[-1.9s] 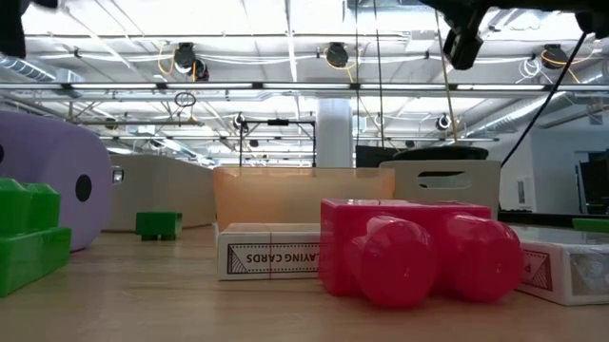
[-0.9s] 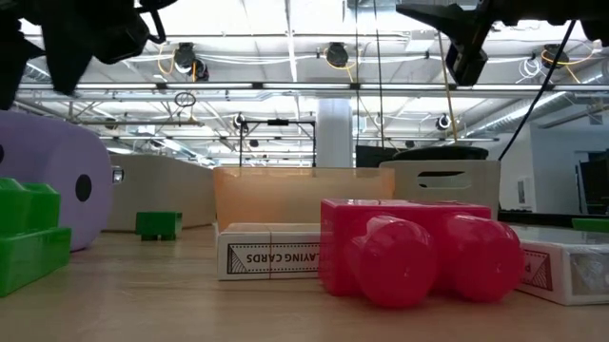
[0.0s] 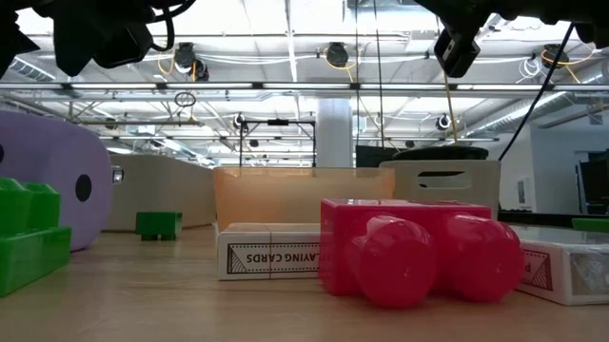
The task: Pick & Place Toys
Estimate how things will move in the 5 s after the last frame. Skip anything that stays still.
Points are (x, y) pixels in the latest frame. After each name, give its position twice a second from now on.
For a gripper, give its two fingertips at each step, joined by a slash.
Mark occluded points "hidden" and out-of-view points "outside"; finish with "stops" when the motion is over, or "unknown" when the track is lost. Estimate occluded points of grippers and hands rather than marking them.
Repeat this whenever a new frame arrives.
purple foam die: (36, 182) (36, 182) (36, 182) (43, 181) (48, 179) (54, 177) (59, 177) (62, 176) (68, 175) (76, 173) (81, 172)
robot's left gripper: outside/(59, 81) outside/(109, 87) outside/(90, 109) outside/(75, 138) outside/(96, 142) outside/(115, 164) (8, 181)/(124, 172) (18, 180)/(115, 174) (47, 177)/(106, 173) (63, 156)/(99, 152) (74, 150)/(102, 146)

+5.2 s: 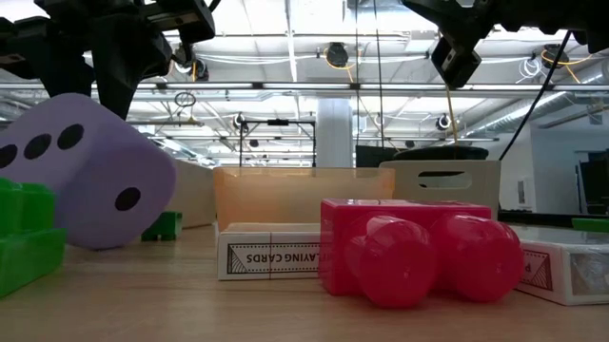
purple foam die: (81, 172) (74, 162) (140, 92) (168, 85) (165, 126) (162, 147) (165, 165) (168, 176) (173, 181) hidden hidden
robot's left gripper: (73, 148)/(100, 145) (74, 124)/(98, 121) (128, 51)/(142, 49) (178, 57)/(187, 56) (157, 107)/(164, 107) (155, 128)/(162, 127) (151, 146)/(158, 142) (158, 158)/(165, 153) (163, 159)/(169, 154) (166, 171)/(172, 166) (167, 175)/(173, 170)
robot's right gripper: outside outside outside outside outside/(379, 19) (368, 9)/(365, 38) (362, 19)/(361, 47) (359, 27)/(358, 53) stops

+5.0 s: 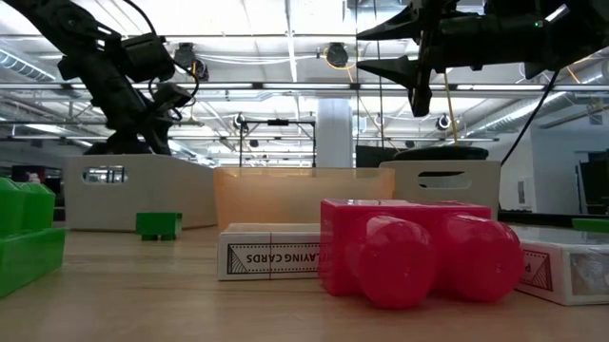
robot's left gripper: (167, 175)/(173, 170) (160, 181)/(178, 168) (171, 158)/(189, 140) (171, 100)/(180, 72) (191, 14)/outside outside (191, 10)/outside (194, 12)/outside stops
robot's right gripper: (357, 31)/(357, 56) (357, 31)/(357, 56) (357, 31)/(357, 56) (357, 25)/(357, 51) (360, 1)/(357, 29) (404, 32)/(396, 57) (459, 120)/(448, 130) (450, 172)/(442, 175) (439, 195)/(432, 196) (441, 206)/(436, 208) (435, 210)/(429, 211)

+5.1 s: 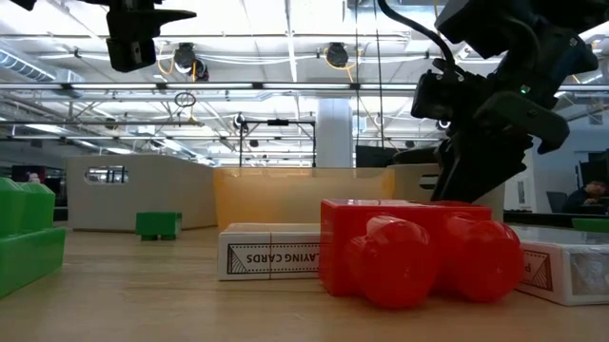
robot's right gripper: (435, 210)/(429, 211) (442, 212)/(433, 213) (438, 214)/(431, 214) (438, 214)/(434, 214) (431, 199)/(427, 204) (434, 180)/(429, 188) (413, 89)/(410, 96) (478, 102)/(478, 102) (533, 177)/(532, 177) (504, 196)/(503, 196) (472, 185)/(472, 184)

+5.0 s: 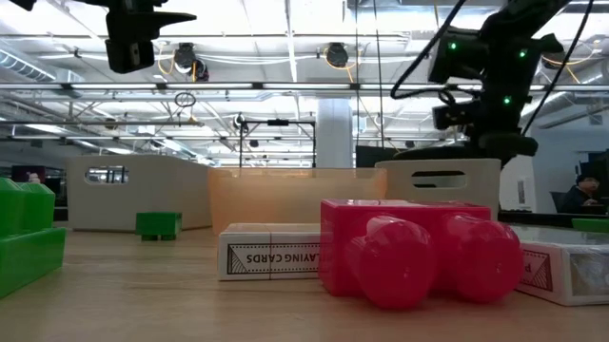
robot's left gripper: (195, 16)/outside (212, 12)/outside (216, 19)/outside stops
robot's right gripper: (472, 185)/(472, 184) (441, 95)/(441, 95) (455, 48)/(455, 48) outside (430, 13)/(413, 47) (394, 3)/(373, 58) (393, 74)/(388, 103) (403, 144)/(404, 159) (412, 202)/(418, 203) (401, 205)/(410, 204) (405, 207)/(410, 207)

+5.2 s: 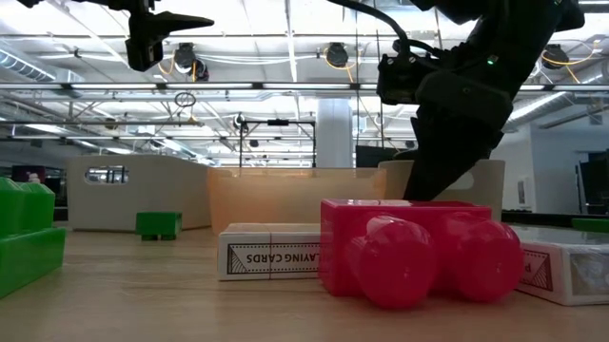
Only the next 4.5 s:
robot's left gripper: (215, 20)/outside (215, 20)/outside (215, 20)/outside (221, 6)/outside (267, 1)/outside (288, 13)/outside (288, 12)/outside (290, 23)/outside (244, 22)/outside (201, 18)/outside
robot's right gripper: (406, 207)/(410, 207) (411, 209)/(414, 210) (412, 155)/(415, 164) (368, 28)/(370, 52) outside/(323, 8) (333, 28)/(335, 34) (325, 13)/(326, 20) (310, 3)/(314, 16) (271, 45)/(282, 77) (218, 111)/(240, 138)

